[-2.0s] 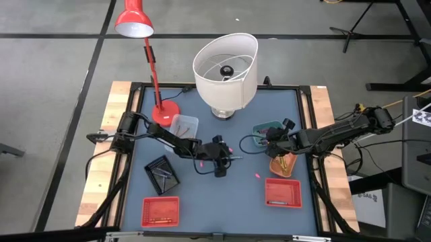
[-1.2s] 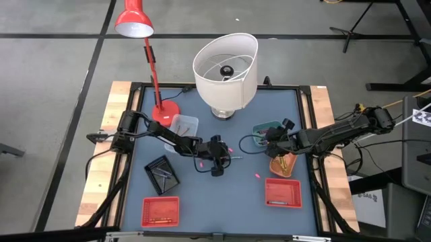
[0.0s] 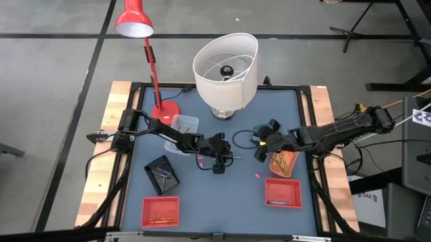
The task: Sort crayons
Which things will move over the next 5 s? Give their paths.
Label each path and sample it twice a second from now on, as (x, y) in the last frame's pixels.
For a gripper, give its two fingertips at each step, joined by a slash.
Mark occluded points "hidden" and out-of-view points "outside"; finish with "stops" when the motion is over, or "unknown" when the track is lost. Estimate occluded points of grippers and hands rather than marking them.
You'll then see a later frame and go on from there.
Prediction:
pale green crayon: (233, 157) (233, 157) (233, 157) (234, 158) (240, 161) (248, 162) (250, 161) (251, 161) (251, 161) (251, 160) (265, 172)
robot's left gripper: (233, 154)/(233, 159) (233, 155)/(233, 160) (232, 157)/(232, 161) (232, 159)/(232, 159) (239, 162)/(239, 162) (246, 162)/(246, 163) (248, 163)/(248, 163) (249, 162)/(249, 163) (248, 160)/(248, 161) (248, 159)/(249, 161) (247, 164)/(247, 169)
robot's right gripper: (251, 140)/(254, 135) (247, 141)/(249, 136) (247, 145)/(249, 140) (249, 155)/(250, 149) (250, 161)/(251, 155) (253, 165)/(253, 159) (253, 163)/(253, 157) (253, 163)/(254, 157) (254, 161)/(254, 160) (253, 161)/(253, 160) (259, 174)/(259, 173)

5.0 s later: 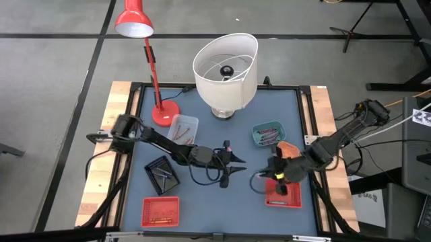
pale green crayon: (265, 172) (271, 189) (284, 194) (284, 193) (283, 198) stops
robot's left gripper: (247, 164)/(247, 169) (218, 152)/(217, 158) (177, 140)/(177, 145) (168, 136)/(168, 141) (167, 135)/(167, 140) (169, 135)/(169, 140) (171, 132)/(170, 137) stops
robot's right gripper: (259, 174)/(259, 173) (274, 189)/(273, 188) (286, 194)/(286, 193) (286, 194)/(286, 193) (282, 192)/(282, 187) (271, 182)/(271, 178) (277, 152)/(276, 152) (283, 141)/(283, 140) (286, 136)/(285, 136) (285, 140)/(285, 140) (276, 143)/(276, 143)

